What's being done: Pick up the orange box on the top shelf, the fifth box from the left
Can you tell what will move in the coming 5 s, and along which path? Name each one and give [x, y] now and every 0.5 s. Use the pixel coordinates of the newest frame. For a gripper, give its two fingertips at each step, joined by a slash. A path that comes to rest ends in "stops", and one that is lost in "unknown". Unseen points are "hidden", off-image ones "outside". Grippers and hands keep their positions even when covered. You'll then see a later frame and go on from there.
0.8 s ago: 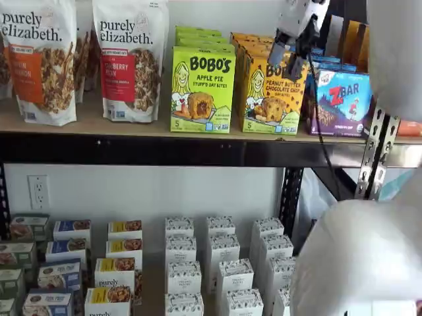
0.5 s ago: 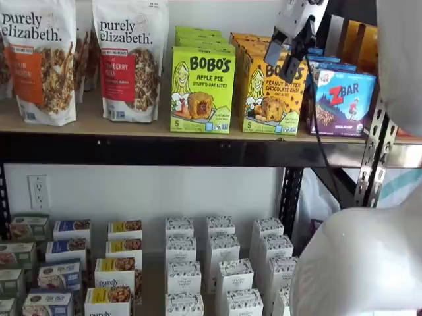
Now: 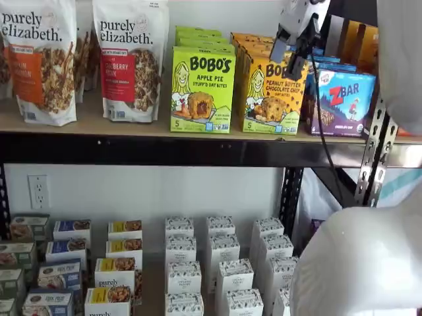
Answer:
robot gripper: [275, 61]/[292, 76] [274, 52]/[290, 68] [272, 45]/[286, 63] [268, 45]/[281, 65] [267, 46]/[279, 67] [269, 50]/[281, 69] [268, 55]/[280, 74] [266, 58]/[278, 77] [265, 65]/[276, 84] [265, 68]/[274, 88] [265, 70]/[272, 89]

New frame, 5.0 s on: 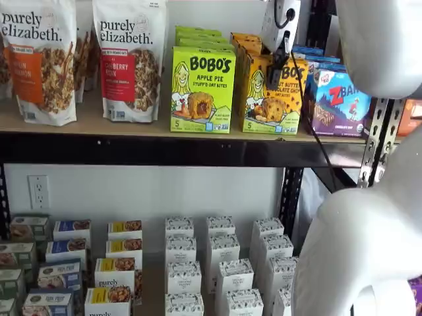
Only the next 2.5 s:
orange Bobo's peanut butter chocolate chip box: [274, 94] [273, 94] [273, 94] [273, 93] [276, 90] [284, 88]
robot gripper: [265, 70]/[272, 89] [266, 71]/[272, 88] [266, 73]/[271, 87] [266, 74]/[271, 87] [269, 71]/[273, 83] [277, 68]/[281, 80]

